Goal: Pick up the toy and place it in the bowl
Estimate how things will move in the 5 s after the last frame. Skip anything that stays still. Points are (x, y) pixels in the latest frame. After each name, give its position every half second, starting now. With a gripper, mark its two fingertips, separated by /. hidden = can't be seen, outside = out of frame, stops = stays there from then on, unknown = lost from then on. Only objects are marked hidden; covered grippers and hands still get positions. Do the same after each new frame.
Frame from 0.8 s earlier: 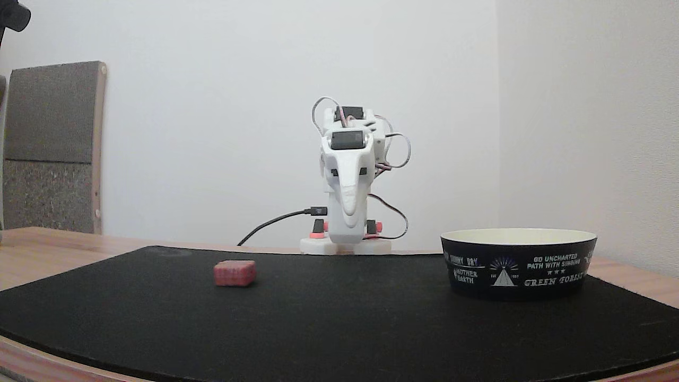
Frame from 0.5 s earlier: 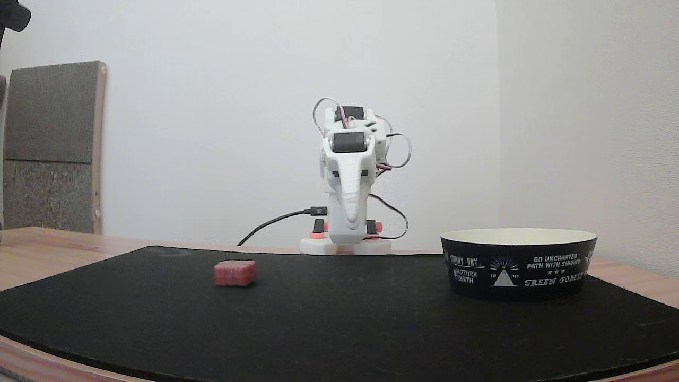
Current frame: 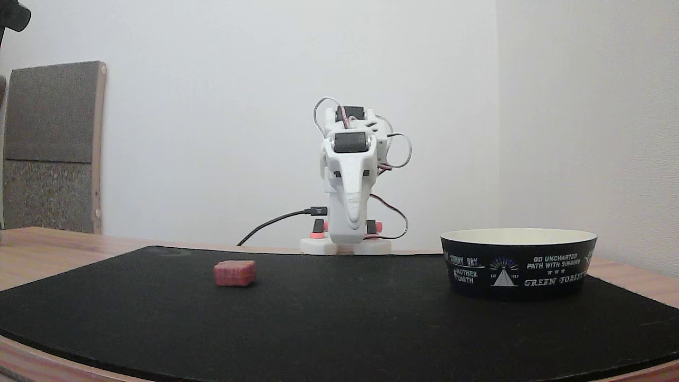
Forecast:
red toy block: (236, 273) (236, 273) (236, 273) (236, 273) (236, 273) (236, 273) (236, 273) (236, 273) (237, 274) (238, 275) (344, 252)
white robot gripper: (353, 220)/(353, 228) (354, 222)/(354, 228) (347, 215)/(347, 218) (287, 191)/(294, 200) (211, 214)/(219, 218) (208, 254)/(212, 247) (202, 271)/(218, 261) (210, 278)/(227, 267) (222, 284)/(236, 272) (234, 290)/(245, 277) (351, 260)/(344, 260)

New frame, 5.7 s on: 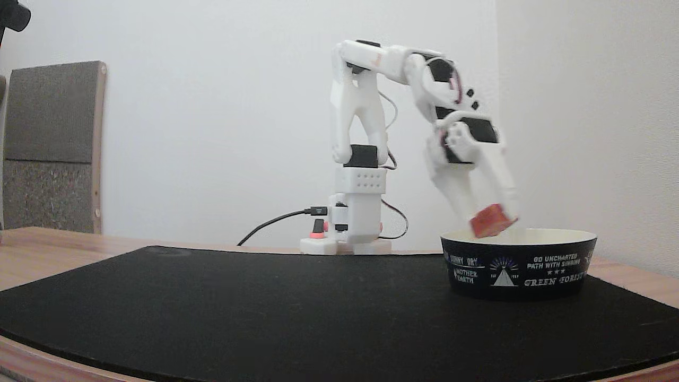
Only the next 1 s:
white robot gripper: (513, 220)/(482, 236) (432, 211)/(416, 222) (351, 202)/(351, 208)

